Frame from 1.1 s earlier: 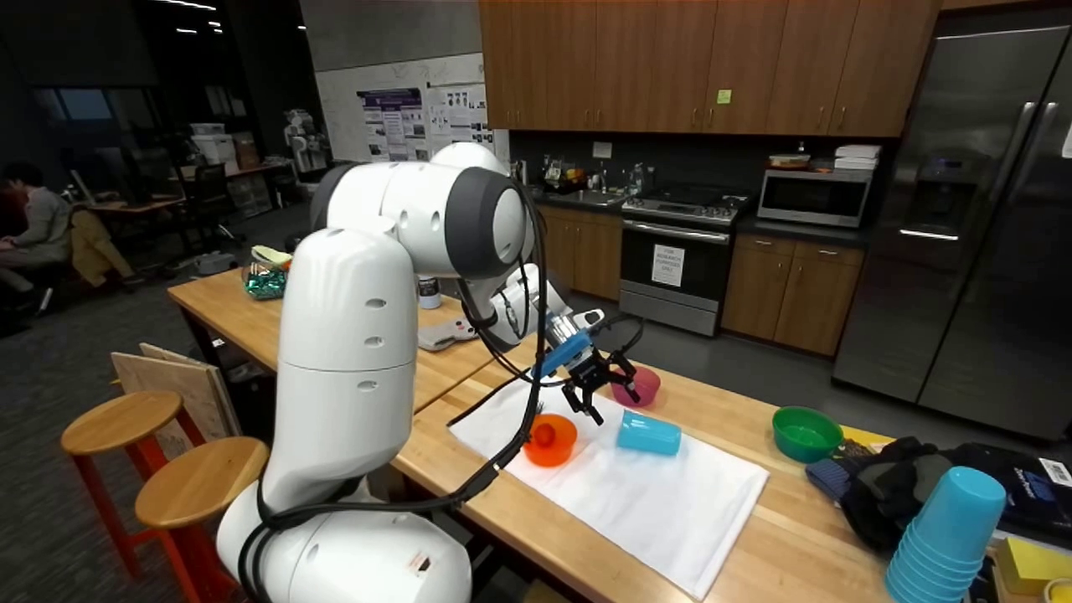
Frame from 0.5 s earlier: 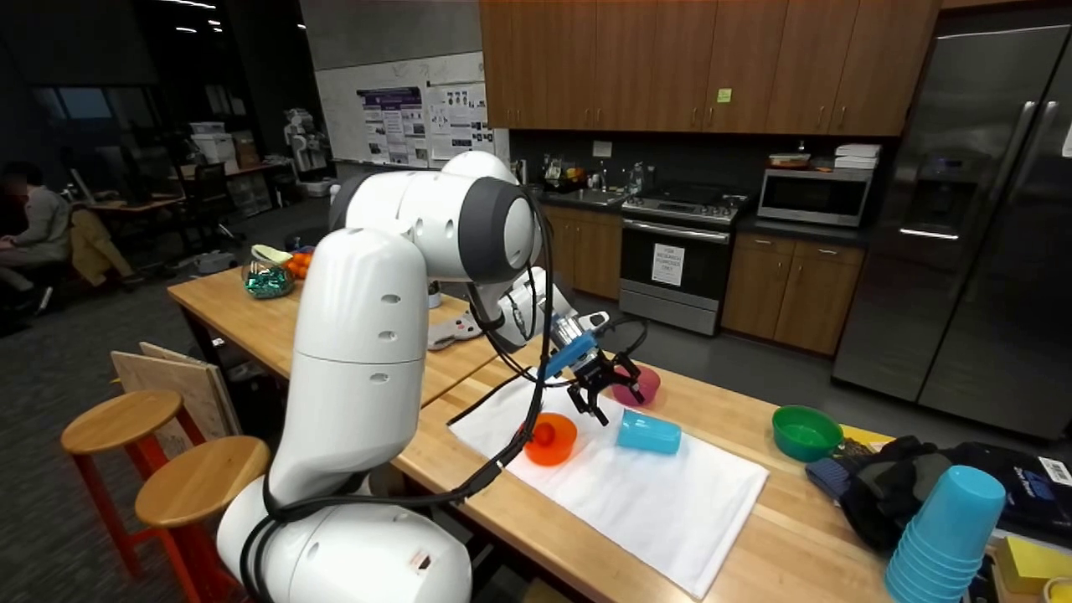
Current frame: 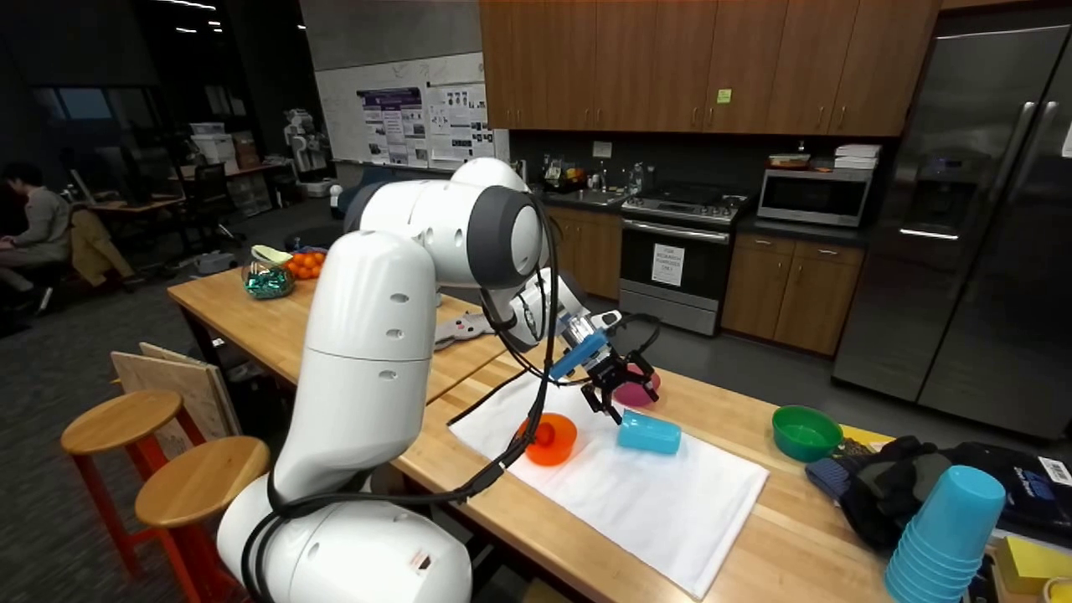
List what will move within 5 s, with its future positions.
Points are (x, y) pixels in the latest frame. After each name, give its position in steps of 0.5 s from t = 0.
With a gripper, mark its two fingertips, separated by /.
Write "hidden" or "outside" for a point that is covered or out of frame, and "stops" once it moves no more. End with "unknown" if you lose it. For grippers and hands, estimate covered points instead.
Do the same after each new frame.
blue plastic cup: (648, 434) (650, 434) (647, 429) (612, 411) (583, 406) (572, 430) (584, 457) (597, 461) (610, 462) (613, 456) (618, 458)
gripper: (657, 400)/(624, 421) (655, 406)/(633, 420) (640, 406)/(635, 409) (620, 388)/(617, 389) (595, 385)/(593, 386) (587, 411)/(585, 412) (601, 440)/(598, 440) (617, 446)/(614, 446) (631, 453)/(628, 453) (632, 444)/(629, 443) (642, 453)/(639, 452)

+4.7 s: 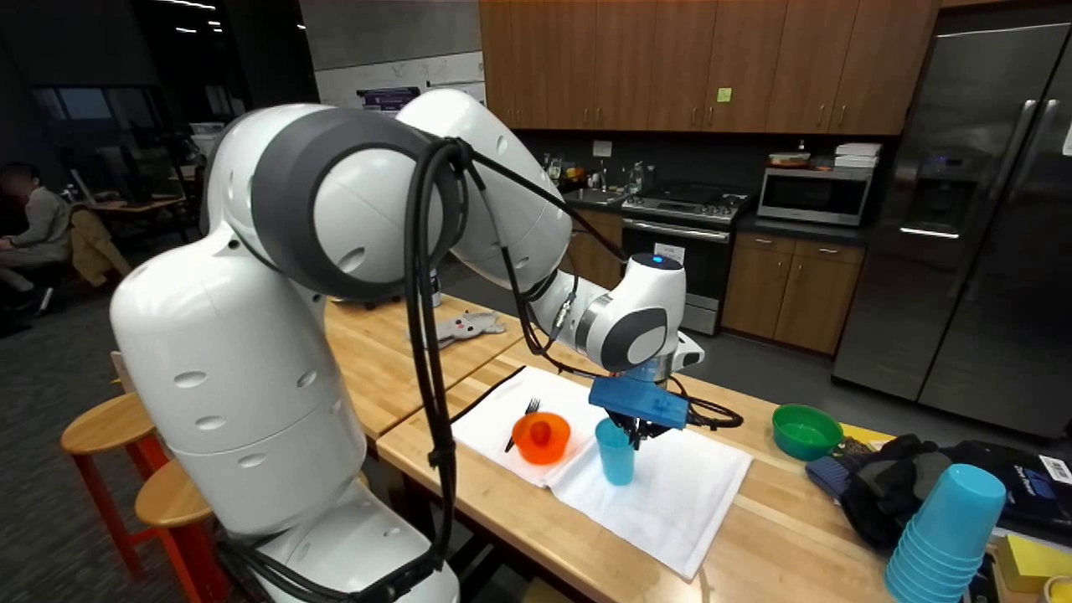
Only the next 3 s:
gripper: (636, 447)/(634, 446) (644, 461)/(640, 460) (648, 473)/(632, 468) (658, 473)/(624, 464) (664, 438)/(610, 430) (643, 402)/(591, 400) (618, 391)/(570, 387)

